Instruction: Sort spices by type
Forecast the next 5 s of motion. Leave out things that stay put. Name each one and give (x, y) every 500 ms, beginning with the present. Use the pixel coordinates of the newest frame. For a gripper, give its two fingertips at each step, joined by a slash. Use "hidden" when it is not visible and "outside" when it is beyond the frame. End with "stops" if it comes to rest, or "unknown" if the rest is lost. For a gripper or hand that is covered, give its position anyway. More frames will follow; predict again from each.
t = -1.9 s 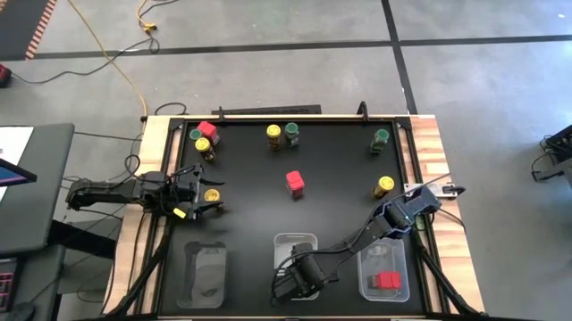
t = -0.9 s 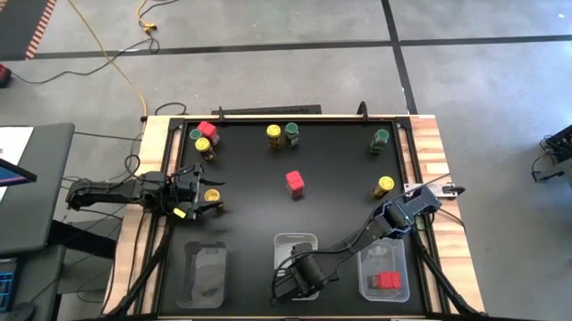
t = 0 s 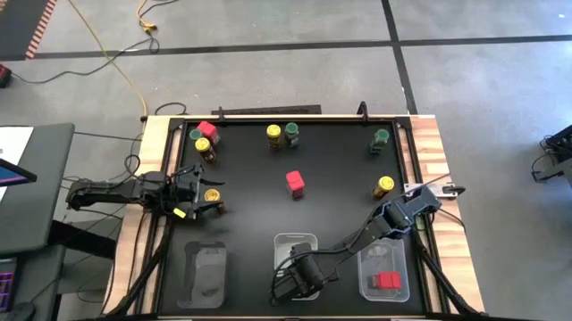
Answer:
robot's left gripper: (224, 187)/(222, 204) (224, 187)/(222, 204) (224, 187)/(222, 204) (224, 187)/(222, 204) (224, 187)/(220, 201) (218, 174)/(218, 189) (233, 160)/(238, 175) (228, 154)/(239, 165) (215, 163)/(230, 169) (213, 165)/(231, 172) (208, 173)/(228, 178)
robot's right gripper: (296, 278)/(315, 276) (294, 277)/(317, 274) (293, 266)/(316, 260) (302, 262)/(324, 253) (302, 248)/(324, 242) (311, 249)/(327, 241) (343, 237)/(356, 226) (373, 210)/(385, 200) (376, 202)/(388, 191) stops

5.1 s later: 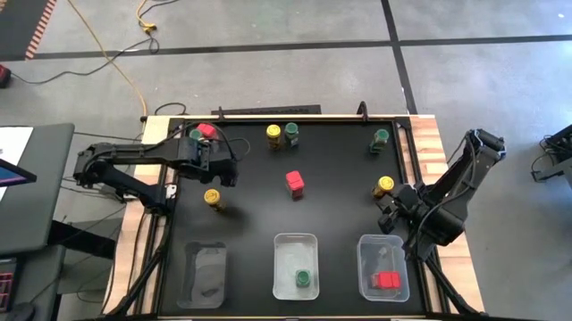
yellow-lidded spice jar: (214, 201) (214, 201) (214, 201) (214, 201) (214, 200) (206, 194) (197, 236) hidden hidden hidden hidden
robot's left gripper: (207, 175)/(227, 180) (207, 192)/(226, 197) (207, 199)/(226, 203) (210, 199)/(222, 203) (213, 196)/(223, 202) (208, 192)/(216, 201) (189, 233)/(195, 245) (189, 258)/(190, 273) (196, 259)/(196, 273) stops
robot's right gripper: (376, 201)/(387, 191) (375, 202)/(387, 192) (375, 203)/(386, 193) (375, 203)/(386, 193) (375, 204)/(386, 193) (365, 206)/(377, 198) (357, 205)/(368, 199) (353, 205)/(364, 198) stops

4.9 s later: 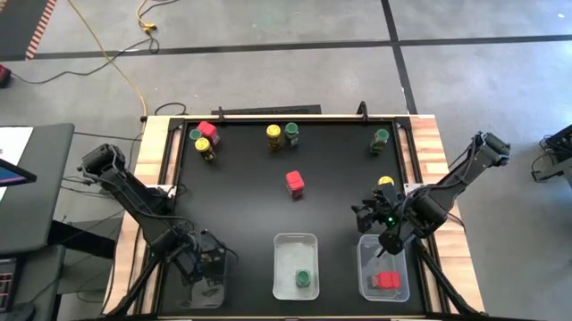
yellow-lidded spice jar: hidden hidden (209, 261) (209, 261) (209, 263) (204, 271) (206, 266) hidden hidden hidden hidden
robot's left gripper: (195, 254)/(197, 267) (195, 257)/(197, 270) (194, 252)/(196, 266) (196, 255)/(199, 269) (197, 258)/(199, 272) (195, 267)/(196, 281) (194, 258)/(196, 273) (199, 261)/(200, 275) (195, 255)/(198, 269) stops

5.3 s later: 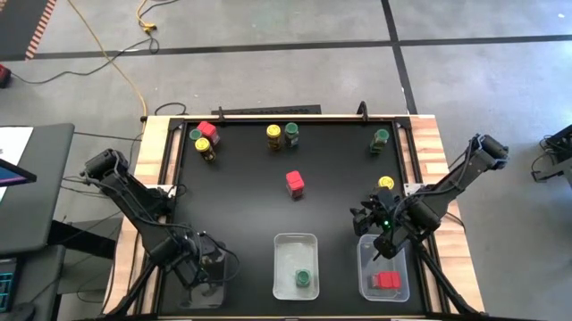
robot's left gripper: (192, 251)/(195, 269) (191, 250)/(194, 268) (188, 249)/(190, 267) (211, 226)/(218, 241) (237, 205)/(247, 215) (237, 186)/(251, 198) (237, 182)/(254, 191) (240, 163)/(257, 170) (262, 122)/(276, 133) (276, 118)/(281, 136) (276, 125)/(278, 143)
robot's right gripper: (350, 208)/(361, 201) (350, 208)/(361, 201) (350, 208)/(361, 201) (349, 207)/(361, 200) (346, 199)/(359, 193) (356, 191)/(369, 185) (368, 185)/(382, 179) (370, 182)/(384, 176) (371, 180)/(385, 175) stops

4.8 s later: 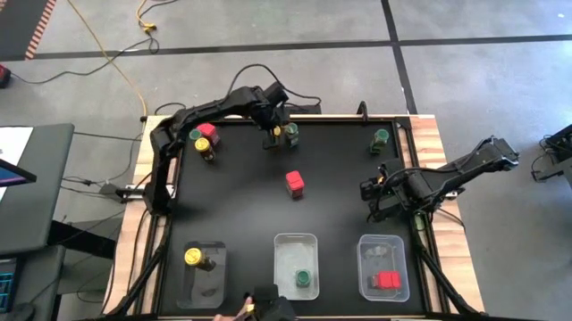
yellow-lidded spice jar: (274, 137) (274, 137) (274, 137) (270, 138) (252, 172) (228, 217) (214, 246) (213, 254) (214, 257) stops
robot's left gripper: (279, 124)/(280, 142) (275, 124)/(276, 139) (277, 128)/(278, 138) (271, 131)/(274, 141) (251, 160)/(256, 172) (226, 213)/(231, 227) (208, 238)/(210, 254) (210, 250)/(212, 265) (210, 256)/(213, 270) (213, 254)/(217, 267) (214, 253)/(217, 267)
robot's right gripper: (369, 178)/(384, 175) (369, 178)/(384, 175) (369, 176)/(384, 174) (368, 177)/(383, 174) (359, 182)/(373, 176) (352, 184)/(366, 178) (350, 184)/(363, 180) stops

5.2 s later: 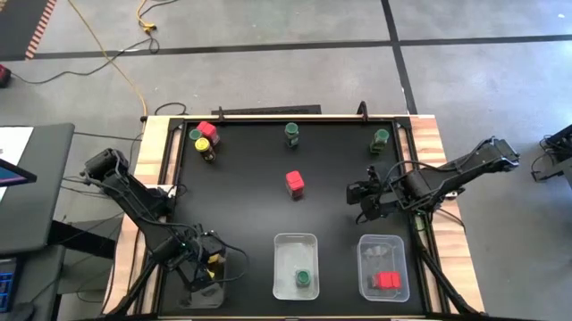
robot's left gripper: (213, 252)/(217, 267) (213, 252)/(217, 267) (213, 250)/(217, 270) (210, 248)/(213, 268) (210, 236)/(206, 257) (221, 206)/(222, 227) (228, 183)/(233, 201) (227, 175)/(234, 191) (226, 170)/(234, 185) stops
robot's right gripper: (347, 184)/(360, 182) (347, 184)/(360, 182) (347, 184)/(360, 182) (347, 184)/(360, 182) (347, 185)/(360, 181) (345, 182)/(358, 179) (348, 164)/(365, 159) (344, 143)/(363, 138) (320, 126)/(336, 120) (289, 124)/(306, 117) (280, 126)/(299, 125)

